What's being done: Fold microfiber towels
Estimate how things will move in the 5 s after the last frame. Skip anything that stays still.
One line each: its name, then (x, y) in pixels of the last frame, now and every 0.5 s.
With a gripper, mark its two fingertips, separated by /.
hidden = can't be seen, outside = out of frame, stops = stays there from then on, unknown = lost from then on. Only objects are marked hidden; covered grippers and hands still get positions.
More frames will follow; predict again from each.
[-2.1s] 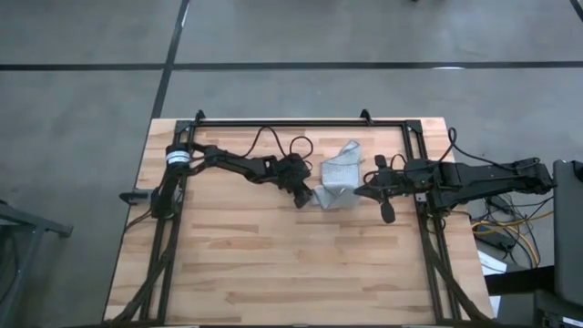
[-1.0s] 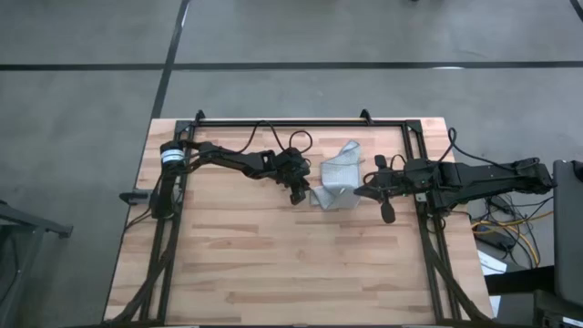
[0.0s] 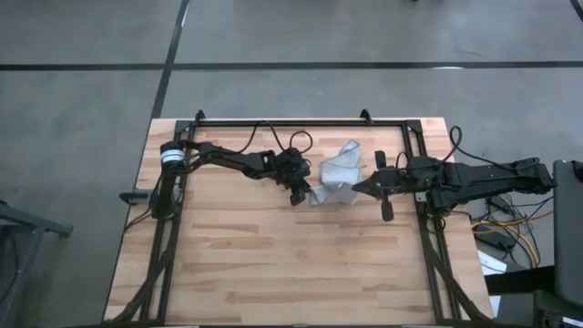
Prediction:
light grey microfiber towel: (339, 177) (338, 178) (339, 180) (340, 183) (340, 185) (339, 186) (339, 187) (335, 186) (326, 182) (324, 186) (317, 208)
robot's left gripper: (309, 186)/(310, 189) (309, 184)/(310, 187) (310, 183)/(311, 187) (312, 188)/(313, 192) (312, 191)/(313, 195) (304, 196)/(305, 200) (305, 200)/(305, 200) (307, 188)/(307, 188) (289, 165)/(289, 165) (281, 162)/(281, 162) (270, 200)/(270, 200)
robot's right gripper: (352, 188)/(352, 188) (352, 177)/(352, 177) (352, 176)/(352, 176) (353, 174)/(353, 174) (355, 166)/(355, 166) (356, 162)/(356, 162) (356, 161)/(356, 161) (353, 166)/(353, 166) (355, 162)/(355, 162) (362, 173)/(362, 173) (366, 189)/(366, 189)

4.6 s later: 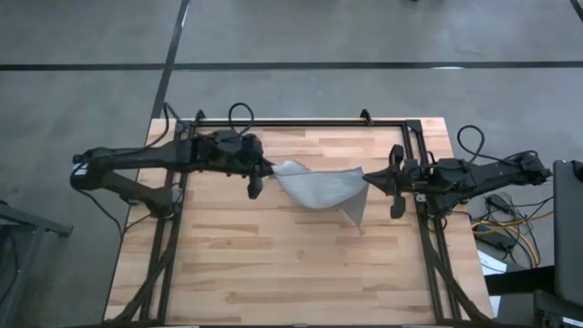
light grey microfiber towel: (326, 190) (314, 212) (307, 228) (303, 238) (299, 248) (301, 247) (304, 243) (308, 240) (308, 236) (308, 232) (309, 229)
robot's left gripper: (279, 166)/(279, 166) (266, 210)/(266, 210) (246, 239)/(246, 239) (230, 252)/(230, 252) (229, 253)/(229, 253) (228, 252)/(228, 252) (238, 236)/(237, 236) (246, 223)/(246, 224) (255, 207)/(255, 207) (257, 199)/(257, 199) (262, 199)/(262, 199)
robot's right gripper: (363, 177)/(363, 177) (366, 192)/(366, 192) (364, 209)/(364, 209) (370, 211)/(369, 211) (375, 229)/(375, 229) (375, 233)/(375, 233) (367, 228)/(367, 228) (364, 219)/(364, 218) (355, 211)/(355, 211) (350, 196)/(350, 196) (351, 187)/(351, 187)

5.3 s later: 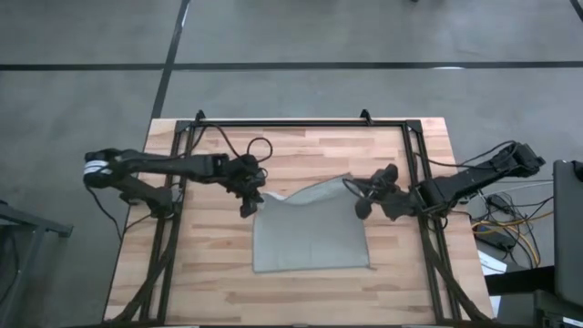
light grey microfiber towel: (310, 228) (311, 223) (312, 214) stops
robot's left gripper: (263, 198)/(263, 198) (267, 184)/(267, 185) (263, 179)/(263, 179) (262, 175)/(263, 177) (261, 174)/(263, 178) (264, 184)/(265, 188) (265, 206)/(266, 210) (267, 222)/(267, 227) (273, 226)/(273, 232) (274, 237)/(273, 243) (272, 244)/(272, 251)
robot's right gripper: (354, 180)/(354, 180) (355, 174)/(355, 174) (357, 166)/(357, 166) (357, 166)/(357, 166) (355, 168)/(358, 165) (349, 180)/(354, 176) (343, 194)/(344, 191) (344, 211)/(344, 207) (354, 224)/(354, 219) (361, 238)/(361, 233) (361, 245)/(361, 239)

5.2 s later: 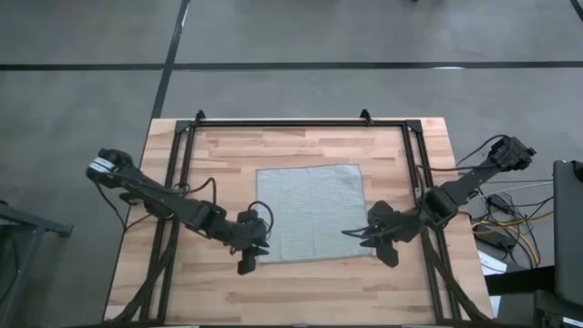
robot's left gripper: (269, 245)/(269, 252) (266, 260)/(266, 266) (264, 263)/(263, 269) (263, 255)/(260, 261) (263, 258)/(261, 264) (262, 260)/(259, 266) stops
robot's right gripper: (362, 245)/(362, 240) (373, 253)/(374, 248) stops

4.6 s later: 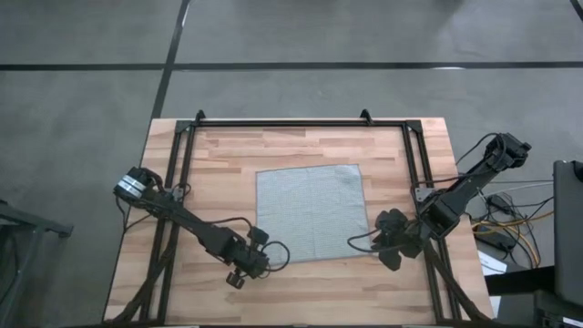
robot's right gripper: (372, 248)/(373, 243) (374, 250)/(376, 246) (380, 255)/(382, 251) (380, 255)/(384, 250) (379, 259)/(383, 254) (378, 266)/(382, 260) (374, 260)/(377, 254) stops

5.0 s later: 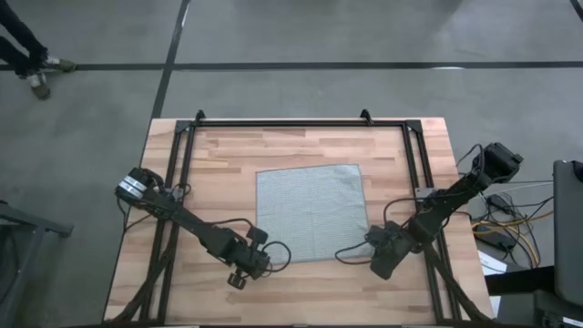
robot's left gripper: (259, 262)/(259, 262) (259, 262)/(259, 262) (259, 262)/(259, 262) (259, 262)/(259, 262) (259, 262)/(259, 262) (259, 261)/(259, 261) (261, 248)/(261, 248) (261, 242)/(261, 242) (262, 232)/(262, 232) (264, 225)/(264, 225) (266, 216)/(266, 216)
robot's right gripper: (372, 260)/(375, 253) (371, 262)/(373, 254) (372, 262)/(374, 256) (374, 259)/(376, 257) (376, 262)/(376, 262) (371, 260)/(371, 260) (369, 256)/(369, 256) (367, 248)/(367, 248) (369, 239)/(369, 239) (365, 232)/(365, 232) (364, 218)/(364, 218)

